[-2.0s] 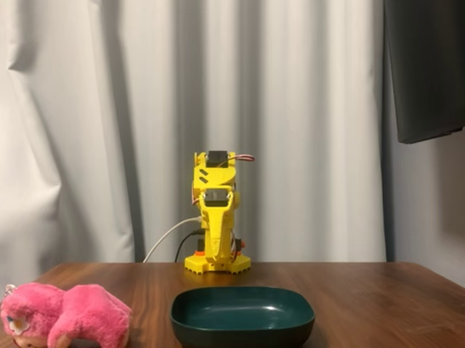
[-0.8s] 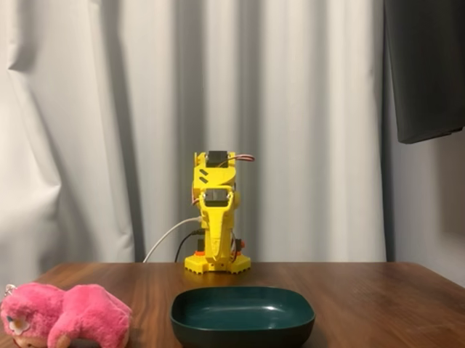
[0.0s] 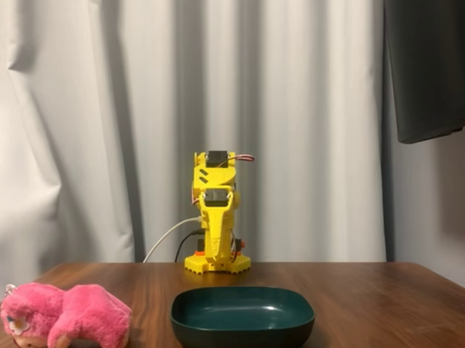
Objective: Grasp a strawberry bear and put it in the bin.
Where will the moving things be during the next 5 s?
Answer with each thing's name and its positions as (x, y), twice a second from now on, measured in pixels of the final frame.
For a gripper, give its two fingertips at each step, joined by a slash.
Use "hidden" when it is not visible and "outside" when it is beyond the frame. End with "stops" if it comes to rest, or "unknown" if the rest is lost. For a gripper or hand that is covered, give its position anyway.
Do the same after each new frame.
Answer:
yellow gripper: (216, 260)/(217, 261) (216, 260)/(217, 261) (198, 236)/(199, 250) (170, 210)/(179, 228) (125, 236)/(153, 239) (119, 217)/(148, 236) (73, 222)/(113, 253) (32, 263)/(82, 283) (33, 268)/(87, 287) (33, 274)/(91, 290) (29, 277)/(90, 293)

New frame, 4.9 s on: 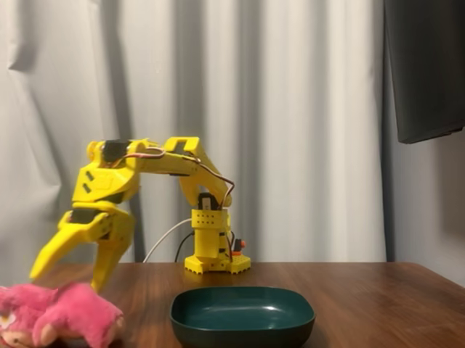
pink plush bear: (58, 316) (58, 319) (57, 320) (60, 319) (63, 317) (77, 304) (100, 257) (124, 210) (177, 148) (197, 175) (200, 191)
yellow gripper: (33, 278)/(94, 293) (14, 280)/(77, 296) (20, 299)/(82, 301) (43, 308)/(96, 304) (52, 311)/(95, 303) (71, 294)/(95, 289) (95, 245)/(115, 245) (119, 195)/(135, 200) (174, 133)/(181, 147) (197, 162)/(201, 171) (199, 179)/(204, 185)

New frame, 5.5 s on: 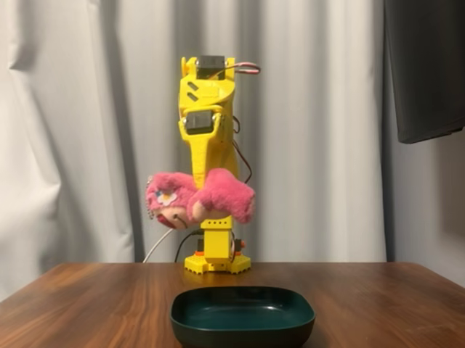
pink plush bear: (201, 198) (230, 200) (237, 203) (237, 242) (237, 290) (239, 301) stops
yellow gripper: (199, 189)/(205, 191) (229, 190)/(229, 193) (235, 193)/(234, 196) (227, 173)/(228, 178) (218, 148)/(220, 155) (194, 139)/(204, 176) (195, 206)/(206, 235) (206, 245)/(211, 257) (213, 251)/(215, 260) stops

